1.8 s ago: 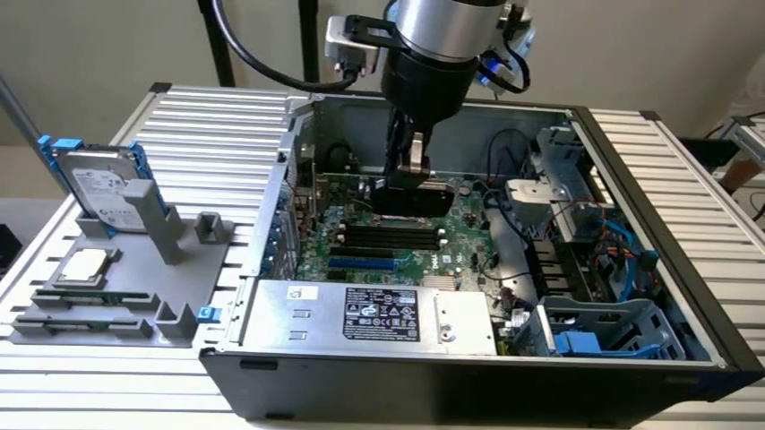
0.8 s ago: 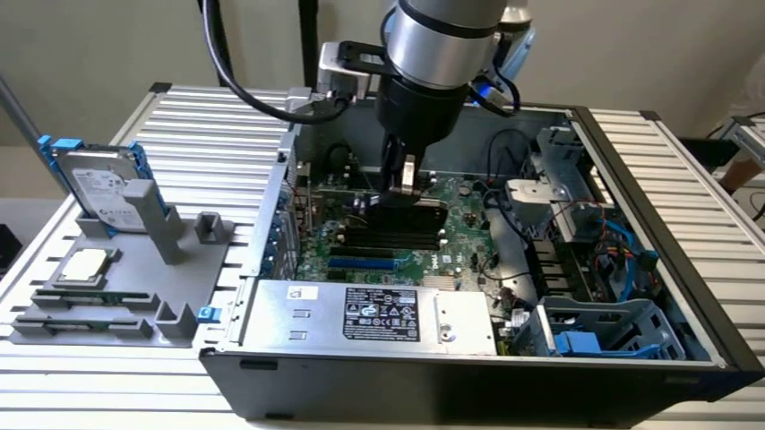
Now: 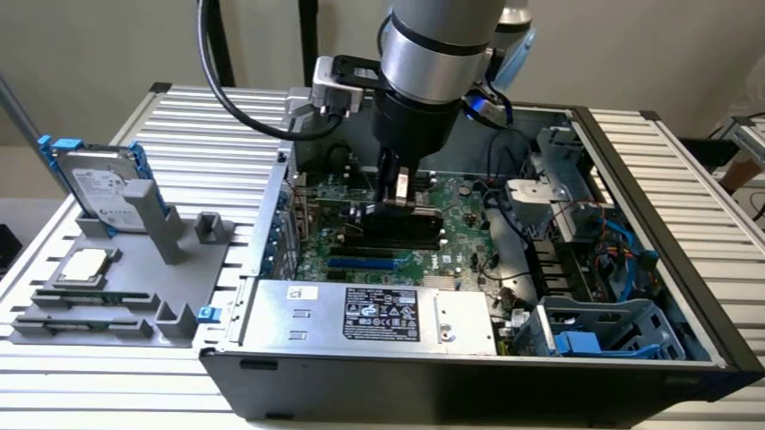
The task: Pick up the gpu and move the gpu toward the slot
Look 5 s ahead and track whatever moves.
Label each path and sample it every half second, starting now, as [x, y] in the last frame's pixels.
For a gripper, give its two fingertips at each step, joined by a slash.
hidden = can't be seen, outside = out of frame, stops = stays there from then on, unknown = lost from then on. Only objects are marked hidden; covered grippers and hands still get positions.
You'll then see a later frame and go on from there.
black graphics card: [392, 223] [390, 228] [388, 232] [387, 234] [385, 237] [383, 239] [382, 241] stops
gripper: [380, 209]/[380, 220] [378, 214]/[378, 224] [376, 217]/[375, 228] [374, 221]/[374, 232] [374, 224]/[373, 235] [372, 226]/[372, 237] [371, 228]/[370, 239] stops

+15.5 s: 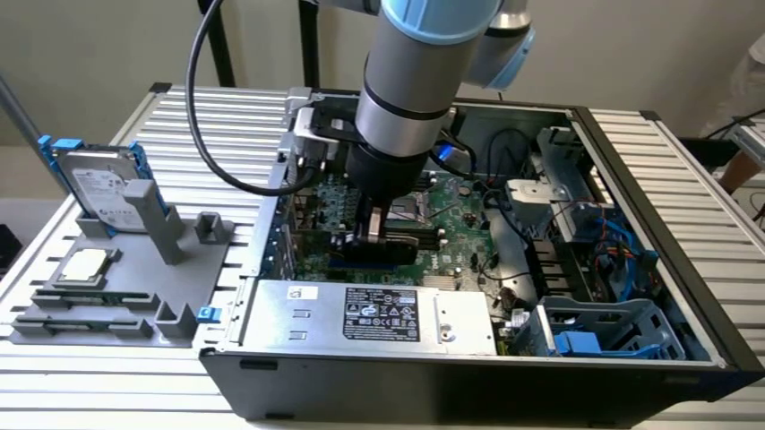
gripper: [359, 236]/[358, 247] [359, 236]/[358, 247] [359, 237]/[358, 248] [359, 237]/[358, 248] [360, 237]/[359, 248] [360, 238]/[359, 249] [360, 240]/[359, 251] [360, 239]/[359, 251] [360, 229]/[359, 245] [361, 218]/[360, 234] [360, 222]/[360, 225]

